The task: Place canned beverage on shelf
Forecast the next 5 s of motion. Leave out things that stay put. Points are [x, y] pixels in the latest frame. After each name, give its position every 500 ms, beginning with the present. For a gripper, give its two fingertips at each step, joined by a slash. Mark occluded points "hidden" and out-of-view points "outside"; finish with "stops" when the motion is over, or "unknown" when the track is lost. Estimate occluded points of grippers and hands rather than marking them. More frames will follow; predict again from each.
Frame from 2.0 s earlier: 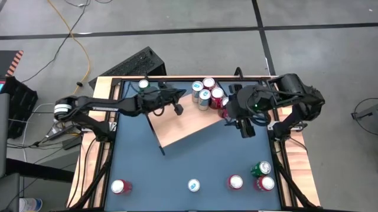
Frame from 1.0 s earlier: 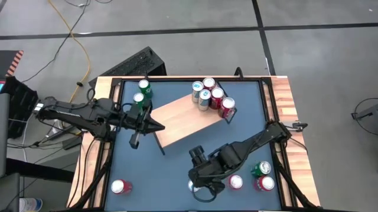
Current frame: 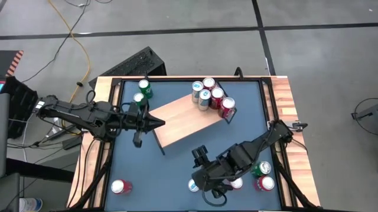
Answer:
silver beverage can: [194, 185] [194, 185] [194, 185] hidden hidden hidden hidden hidden hidden hidden [217, 182]
robot's left gripper: [165, 122]/[165, 122] [165, 127]/[165, 127] [166, 127]/[165, 128] [165, 131]/[164, 134] [163, 139]/[162, 142] stops
robot's right gripper: [200, 180]/[194, 168] [195, 180]/[190, 166] [193, 194]/[187, 179] [193, 199]/[186, 181] [192, 195]/[187, 178] [197, 195]/[192, 179] [196, 194]/[192, 179] [195, 193]/[190, 179] [192, 190]/[189, 179] [194, 187]/[191, 178] [202, 161]/[202, 159]

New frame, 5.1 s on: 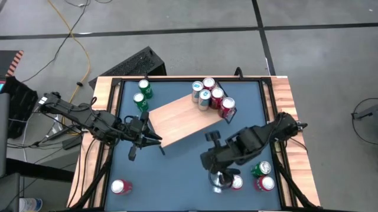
silver beverage can: [217, 182] [219, 186] [218, 185] [216, 185] [212, 183] [209, 181] [207, 178] [207, 170] [212, 157] [214, 151] [211, 149]
red soda can: [234, 182] [234, 182] [234, 182] [237, 183] [238, 183] [238, 183] [239, 184] [240, 185] [240, 185] hidden [244, 185]
robot's right gripper: [208, 161]/[207, 160] [219, 177]/[215, 167] [225, 172]/[217, 162] [227, 174]/[219, 166] [221, 175]/[212, 167] [219, 174]/[211, 165] [214, 173]/[208, 166] [215, 163]/[211, 158] [219, 154]/[214, 151] [214, 148]/[209, 151] [214, 147]/[209, 150]

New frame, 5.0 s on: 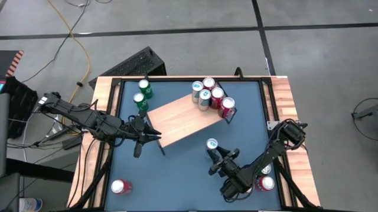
silver beverage can: [211, 149] [207, 154] [207, 151] [205, 153] [204, 153] [204, 155] [204, 156] [202, 157] stops
robot's left gripper: [162, 134]/[162, 137] [162, 132]/[162, 135] [162, 132]/[162, 135] [162, 131]/[162, 136] [163, 131]/[163, 140] [185, 152]/[183, 161] [191, 152]/[189, 160] [192, 148]/[190, 160] [196, 148]/[195, 158] [200, 150]/[198, 159] [200, 148]/[198, 158]
robot's right gripper: [214, 147]/[209, 150] [211, 150]/[204, 154] [211, 148]/[204, 152] [209, 149]/[202, 152] [208, 149]/[201, 152] [209, 149]/[202, 153] [207, 155]/[200, 159] stops

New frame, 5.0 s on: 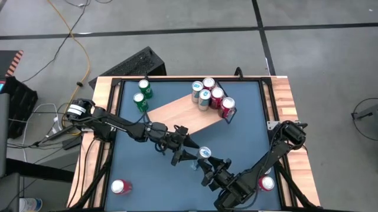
silver beverage can: [200, 158] [198, 159] [195, 159] [193, 159] [193, 159] [192, 160] [184, 175] [176, 186] [172, 181] [172, 187] [173, 186]
robot's left gripper: [200, 148]/[198, 158] [199, 148]/[198, 158] [200, 150]/[197, 159] [200, 151]/[198, 158] [200, 150]/[198, 158] [200, 150]/[198, 158] [196, 166]/[192, 176] [182, 181]/[179, 192] [176, 176]/[174, 186] [177, 184]/[171, 193] [181, 181]/[175, 192]
robot's right gripper: [205, 156]/[199, 159] [202, 155]/[196, 159] [198, 156]/[192, 158] [197, 155]/[191, 157] [197, 157]/[190, 159] [205, 170]/[202, 171] [200, 171]/[207, 162] [200, 175]/[209, 163] [198, 174]/[208, 161] [191, 176]/[198, 162] [189, 175]/[196, 162]

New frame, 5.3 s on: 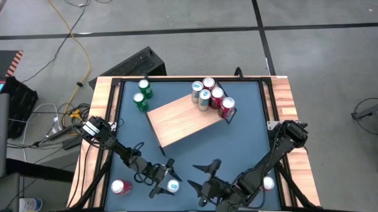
robot's left gripper: [182, 182]/[175, 195] [182, 184]/[174, 196] [182, 182]/[175, 194] [180, 186]/[172, 196] [182, 182]/[175, 193] [184, 186]/[176, 197] [184, 190]/[174, 200] [184, 190]/[174, 200] [175, 176]/[166, 188] [148, 154]/[137, 168] [149, 153]/[139, 168]
robot's right gripper: [188, 178]/[193, 164] [185, 189]/[182, 173] [182, 190]/[175, 176] [179, 195]/[171, 182] [178, 194]/[171, 181] [179, 194]/[171, 181] [179, 194]/[171, 181] [180, 195]/[172, 182] [180, 195]/[173, 182] [173, 197]/[164, 184] [172, 198]/[163, 185]

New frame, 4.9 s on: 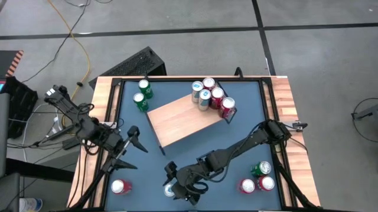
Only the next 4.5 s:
silver beverage can: [170, 190] [170, 190] [170, 190] [170, 190] [170, 190] [169, 189] [169, 183] [179, 166] [197, 141] [209, 122]
robot's right gripper: [173, 199]/[164, 186] [172, 199]/[162, 187] [173, 197]/[163, 186] [174, 197]/[164, 186] [173, 197]/[164, 186] [173, 198]/[164, 187] [169, 193]/[165, 185] [176, 174]/[178, 165] [199, 141]/[205, 134] [208, 117]/[214, 111]

